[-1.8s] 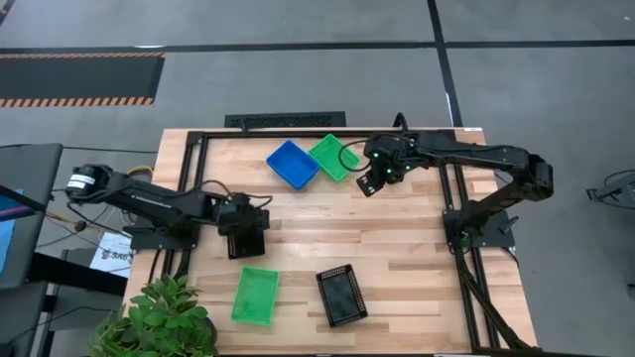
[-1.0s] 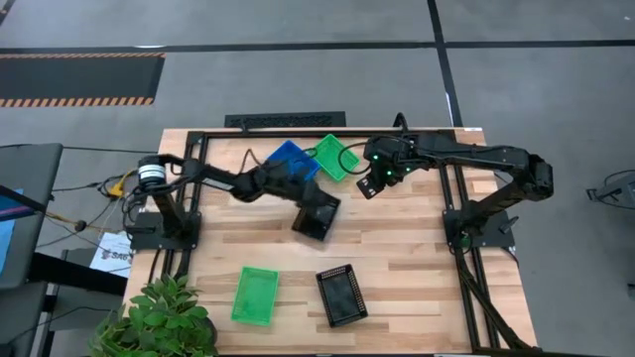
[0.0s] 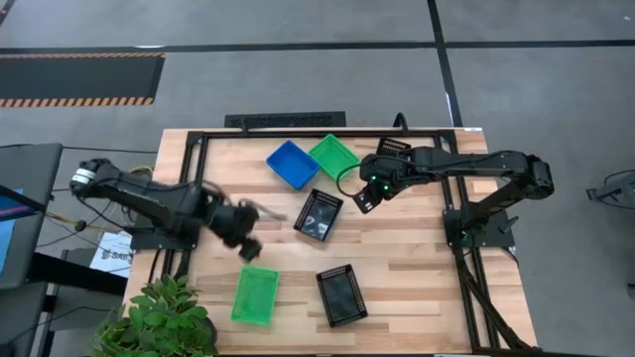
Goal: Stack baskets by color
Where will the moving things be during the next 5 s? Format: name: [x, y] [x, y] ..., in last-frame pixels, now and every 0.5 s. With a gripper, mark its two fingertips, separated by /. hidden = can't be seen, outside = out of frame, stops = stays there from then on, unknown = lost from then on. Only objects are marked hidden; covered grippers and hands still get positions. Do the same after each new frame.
black plastic basket: [319, 215] [319, 215] [319, 215] [319, 215] [322, 210] [326, 201] [324, 201] [324, 201] [324, 201] [326, 201] [334, 207]
green plastic basket: [255, 296] [255, 296] [255, 296] [260, 290] [287, 261] [302, 246] stops
robot's left gripper: [250, 246]/[260, 255] [250, 237]/[256, 252] [253, 278]/[252, 296] [260, 284]/[260, 296] [300, 244]/[302, 251] [304, 224]/[307, 232] [277, 203]/[280, 211] [261, 199]/[264, 206] [260, 193]/[264, 200] stops
robot's right gripper: [364, 199]/[370, 195] [364, 200]/[370, 195] [364, 206]/[370, 201] [365, 213]/[369, 207] [365, 214]/[370, 207] [362, 201]/[366, 195] [348, 218]/[346, 207] [350, 221]/[347, 208] [346, 190]/[351, 180] [342, 192]/[347, 183] [348, 194]/[348, 193]

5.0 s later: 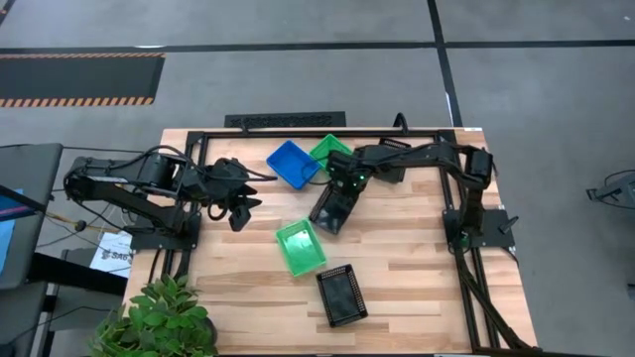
black plastic basket: [334, 207] [349, 196] [390, 158] [396, 160] stops
robot's left gripper: [257, 193]/[261, 201] [255, 184]/[258, 193] [253, 169]/[258, 177] [251, 160]/[257, 167] [250, 157]/[256, 164] [251, 158]/[257, 164] [253, 161]/[258, 168] [252, 160]/[259, 168] [253, 164]/[261, 176] stops
robot's right gripper: [348, 194]/[348, 193] [362, 181]/[363, 181] [404, 142]/[404, 142] [409, 141]/[409, 141] [407, 143]/[408, 142] [405, 145]/[409, 136] [392, 167]/[401, 160] [363, 229]/[374, 219] [356, 275]/[368, 265] [350, 297]/[361, 286] [355, 293]/[356, 292]

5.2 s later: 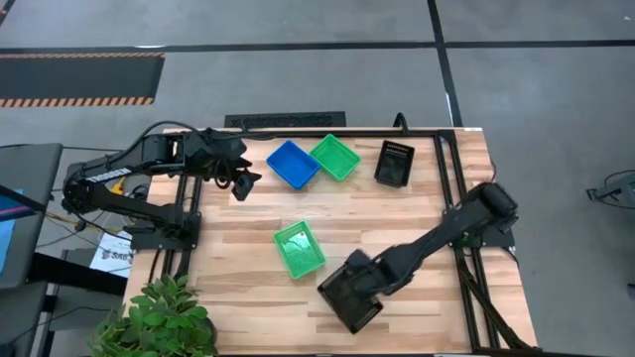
black plastic basket: [350, 297] [382, 192] [395, 154] [396, 156] [395, 158] stops
robot's left gripper: [253, 165]/[261, 176] [251, 160]/[260, 171] [252, 160]/[261, 170] [250, 157]/[260, 165] [249, 156]/[260, 163] [249, 156]/[260, 163] [249, 157]/[260, 164] [250, 160]/[261, 165] [251, 165]/[261, 171] stops
robot's right gripper: [360, 286]/[360, 286] [400, 182]/[400, 182] [408, 152]/[409, 152] [406, 160]/[407, 160] [407, 162]/[409, 162] [403, 162]/[409, 164] [400, 142]/[410, 144] [391, 162]/[401, 161] [358, 201]/[366, 197] [339, 219]/[348, 214] [317, 226]/[328, 215]

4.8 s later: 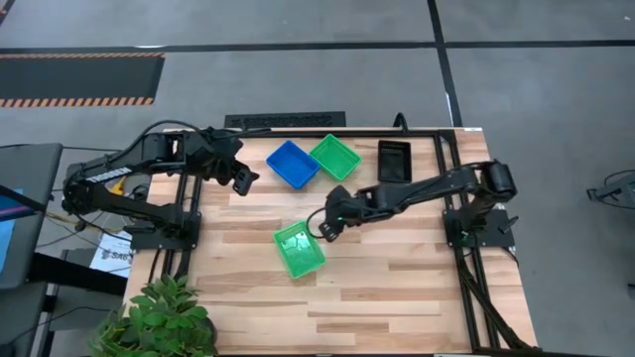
green plastic basket: [299, 249] [305, 252] [312, 255] [314, 250] [329, 181] [334, 159] [336, 152] stops
robot's right gripper: [326, 222]/[337, 213] [309, 237]/[319, 225] [311, 245]/[318, 236] [317, 238]/[317, 237] [331, 175]/[331, 174] [345, 137]/[345, 137] [339, 140]/[339, 140] stops

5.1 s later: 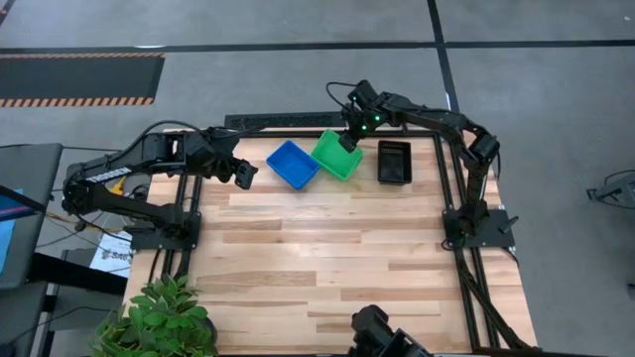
robot's right gripper: [339, 142]/[341, 139] [338, 134]/[342, 129] [346, 147]/[349, 143] [345, 138]/[348, 134] [343, 147]/[348, 137] [348, 143]/[348, 143] [346, 146]/[347, 146] [348, 150]/[349, 148] [340, 136]/[346, 128] [351, 99]/[355, 86] [402, 98]/[405, 82]

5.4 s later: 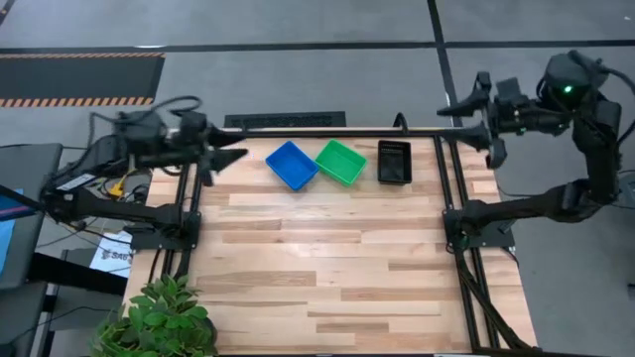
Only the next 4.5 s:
robot's left gripper: [247, 137]/[250, 149] [222, 143]/[223, 155] [232, 164]/[231, 174] [243, 174]/[242, 183] [248, 180]/[247, 189] [251, 183]/[250, 193] [251, 183]/[252, 193] [252, 189]/[254, 197] [253, 199]/[251, 211] [238, 191]/[237, 205]
robot's right gripper: [437, 131]/[434, 111] [429, 175]/[421, 156] [442, 199]/[432, 183] [426, 215]/[416, 200] [417, 222]/[408, 208] [411, 224]/[403, 210] [406, 220]/[401, 206] [403, 225]/[398, 210] [406, 223]/[400, 209] [414, 216]/[409, 200]

